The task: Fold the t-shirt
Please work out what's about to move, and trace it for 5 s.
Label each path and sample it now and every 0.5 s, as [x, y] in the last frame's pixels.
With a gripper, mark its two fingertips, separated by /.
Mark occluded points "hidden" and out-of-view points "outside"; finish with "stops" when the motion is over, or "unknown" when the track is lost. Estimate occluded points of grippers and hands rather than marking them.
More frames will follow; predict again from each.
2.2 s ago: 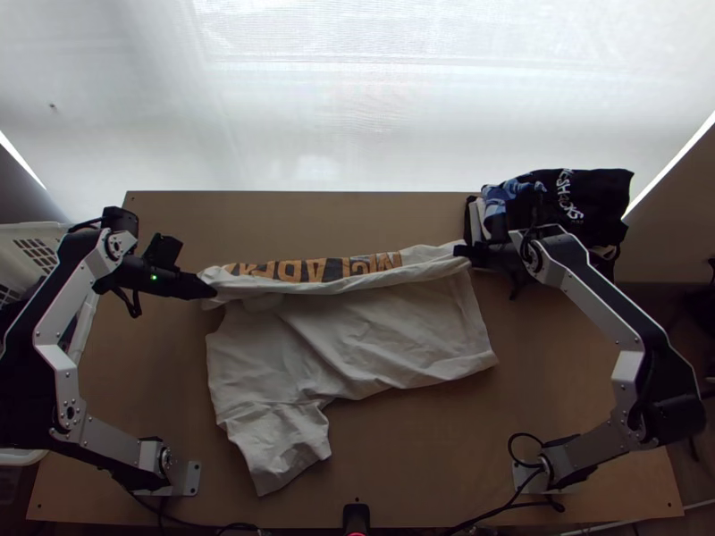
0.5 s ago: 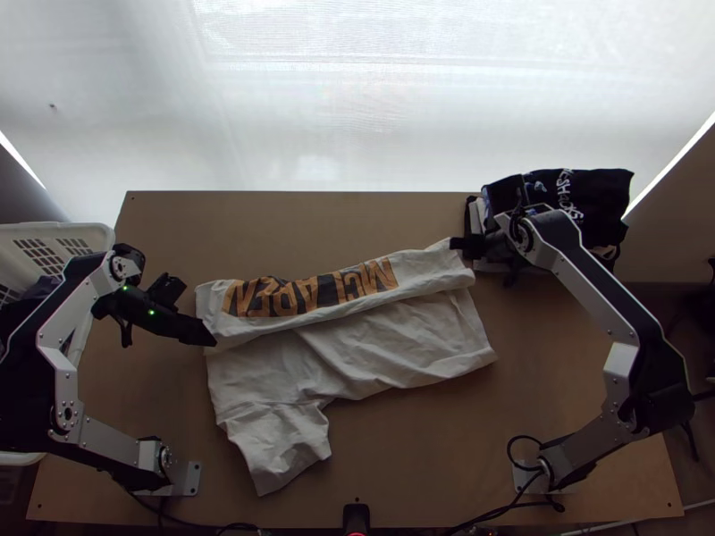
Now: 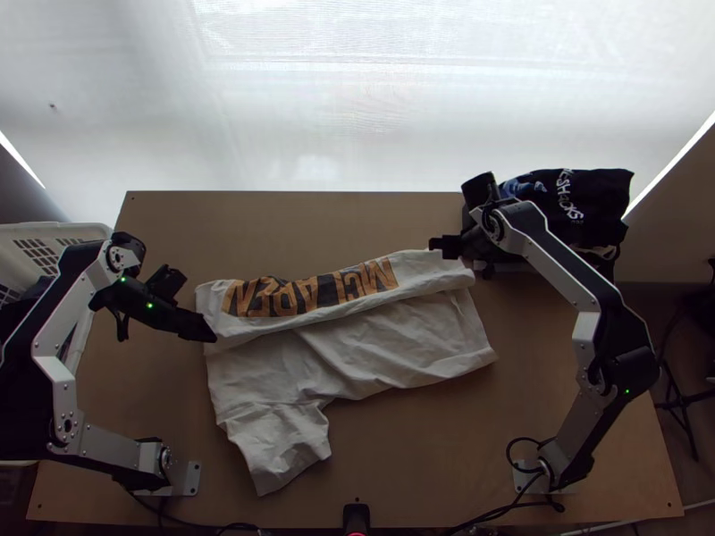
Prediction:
robot's left gripper: [194, 336]/[216, 343] [192, 344]/[214, 354] [216, 390]/[230, 424] [224, 435]/[215, 484] [256, 422]/[242, 467] [262, 437]/[247, 480] [263, 460]/[263, 460] [263, 443]/[263, 443] [260, 386]/[260, 386] [247, 359]/[247, 359] [222, 357]/[236, 356]
robot's right gripper: [447, 254]/[464, 255] [459, 284]/[476, 286] [447, 304]/[465, 301] [444, 328]/[461, 325] [444, 324]/[460, 321] [450, 316]/[466, 314] [450, 314]/[466, 311] [450, 313]/[467, 310] stops

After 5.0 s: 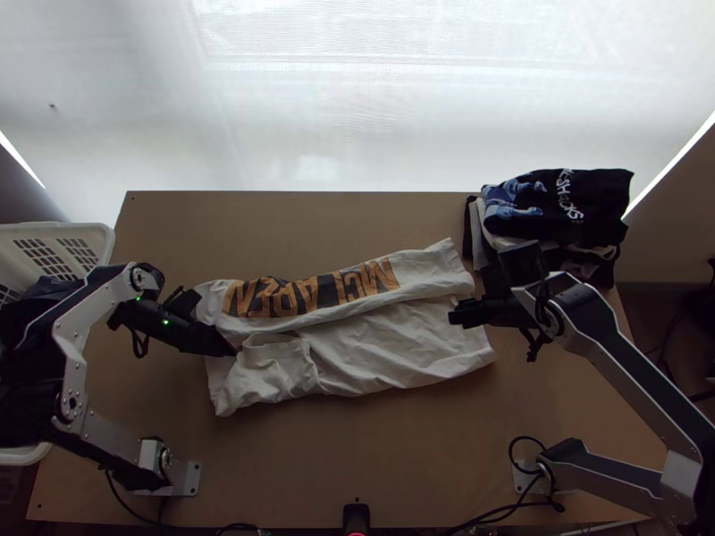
white printed t-shirt: [336, 331] [336, 331] [336, 331] [336, 330] [336, 330] [336, 330] [337, 324] [338, 317] [342, 306] stops
robot's left gripper: [222, 357]/[236, 356] [192, 367]/[215, 379] [177, 386]/[204, 400] [179, 399]/[206, 411] [201, 408]/[225, 415] [212, 408]/[231, 413] [224, 395]/[224, 395] [215, 365]/[215, 365] [203, 343]/[204, 342] [202, 334]/[202, 334] [197, 337]/[197, 337]
robot's right gripper: [453, 311]/[470, 307] [448, 336]/[483, 337] [466, 344]/[498, 351] [478, 359]/[497, 363] [483, 356]/[485, 357] [484, 353]/[484, 353] [487, 341]/[488, 341] [491, 306]/[492, 306] [485, 271]/[485, 271] [474, 250]/[474, 250] [475, 246]/[475, 246]

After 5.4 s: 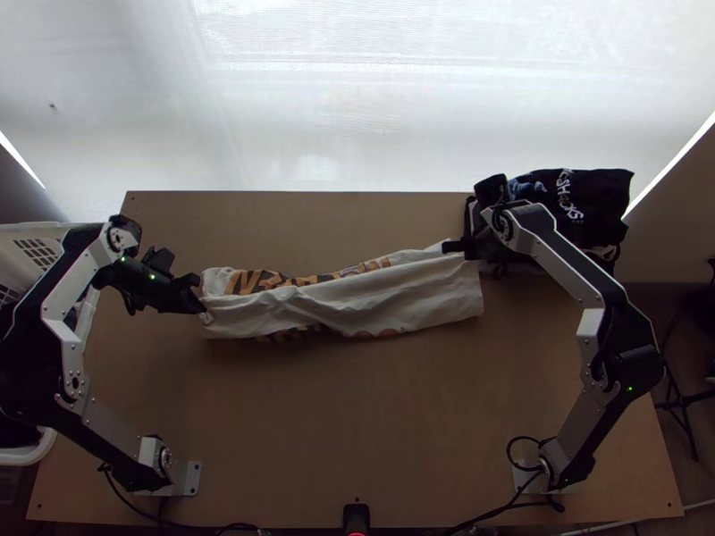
robot's left gripper: [204, 316]/[204, 316] [217, 296]/[217, 296] [216, 305]/[217, 305] [221, 306]/[221, 306] [213, 306]/[213, 306] [209, 312]/[209, 312] [199, 316]/[214, 310] [183, 308]/[211, 295] [160, 315]/[188, 301] [167, 340]/[194, 328] [172, 340]/[199, 329]
robot's right gripper: [471, 253]/[471, 253] [466, 258]/[466, 258] [478, 255]/[484, 255] [470, 244]/[512, 242] [375, 270]/[412, 250] [316, 302]/[347, 282] [322, 302]/[353, 285] [305, 289]/[338, 266] [267, 304]/[296, 276] [292, 290]/[320, 269] [281, 265]/[313, 243]

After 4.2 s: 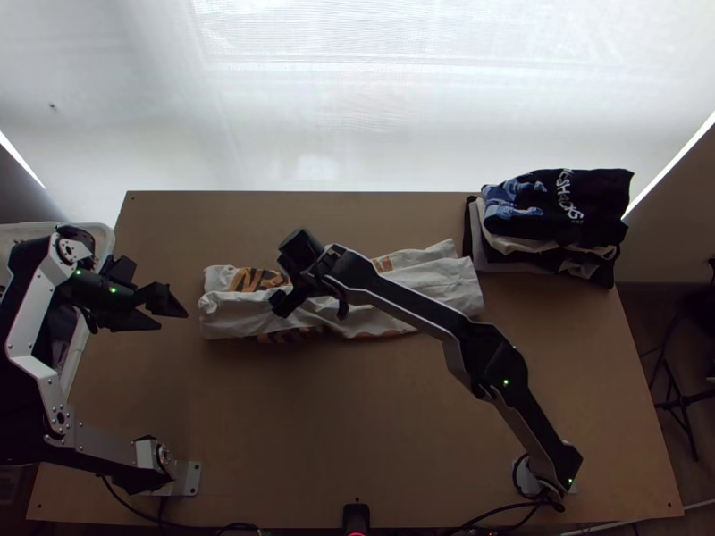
robot's left gripper: [161, 330]/[188, 317] [170, 341]/[197, 329] [171, 338]/[198, 327] [205, 306]/[235, 309] [226, 300]/[255, 303] [225, 299]/[252, 300] [197, 303]/[225, 299] [184, 320]/[211, 314] [185, 318]/[211, 313] [189, 311]/[212, 304] [202, 301]/[219, 292]
robot's right gripper: [275, 299]/[304, 274] [296, 284]/[325, 264] [258, 271]/[290, 246] [291, 257]/[325, 235] [387, 237]/[425, 223] [444, 243]/[485, 234] [358, 292]/[394, 278] [319, 329]/[351, 308] [302, 324]/[332, 302] [298, 318]/[328, 298] [298, 318]/[327, 298]

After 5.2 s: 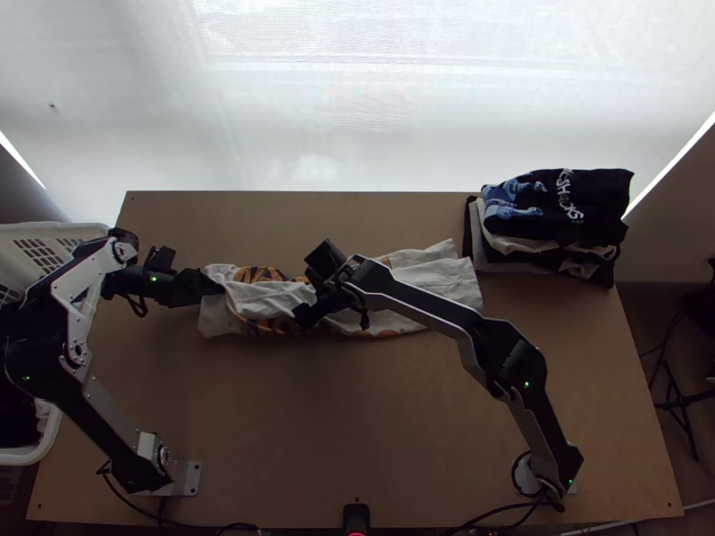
white printed t-shirt: [344, 298] [326, 297] [308, 295] [293, 294] [308, 290] [335, 289] [353, 288] [365, 287] [371, 284] stops
robot's left gripper: [210, 303]/[225, 293] [227, 306]/[233, 301] [213, 281]/[214, 280] [169, 286]/[170, 286] [226, 265]/[227, 265] [314, 273]/[315, 274] [369, 280]/[370, 281] [389, 277]/[407, 289] [387, 242]/[409, 256] [329, 212]/[351, 223] [311, 213]/[334, 223]
robot's right gripper: [298, 317]/[327, 297] [302, 303]/[333, 284] [316, 273]/[349, 257] [358, 246]/[393, 235] [378, 245]/[414, 235] [401, 247]/[436, 241] [431, 265]/[466, 262] [447, 281]/[483, 278] [435, 285]/[471, 279] [377, 269]/[412, 256] [347, 265]/[381, 250]

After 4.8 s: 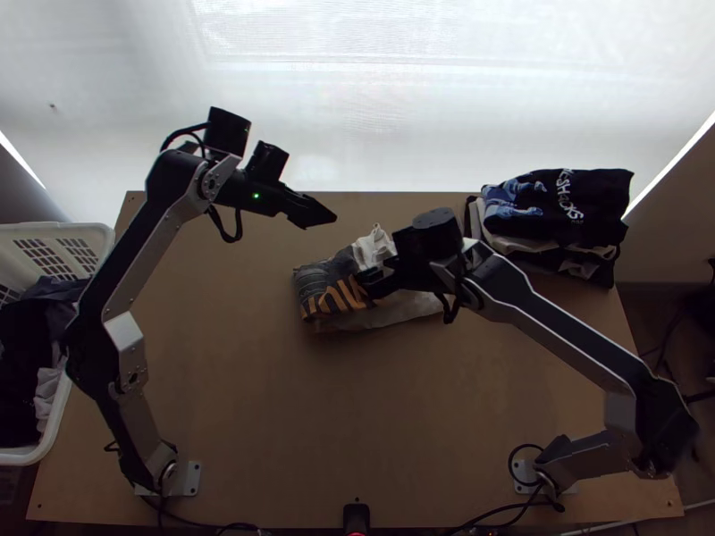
white printed t-shirt: [371, 286] [371, 286] [376, 286] [393, 284] [403, 284] [404, 285] stops
robot's left gripper: [316, 212]/[339, 223] [304, 211]/[328, 221] [298, 206]/[321, 215] [297, 204]/[321, 213] [300, 204]/[324, 214] [297, 203]/[321, 213] [295, 203]/[319, 212] [293, 201]/[317, 211] [292, 200]/[316, 209] [303, 229]/[327, 239] [309, 263]/[333, 280]
robot's right gripper: [350, 277]/[383, 261] [363, 246]/[396, 233] [392, 260]/[397, 258] [431, 266]/[432, 265] [432, 266]/[467, 259] [411, 233]/[428, 229] [408, 233]/[422, 230] [420, 238]/[421, 238] [453, 240]/[454, 240] [445, 236]/[483, 237] [471, 264]/[505, 271]

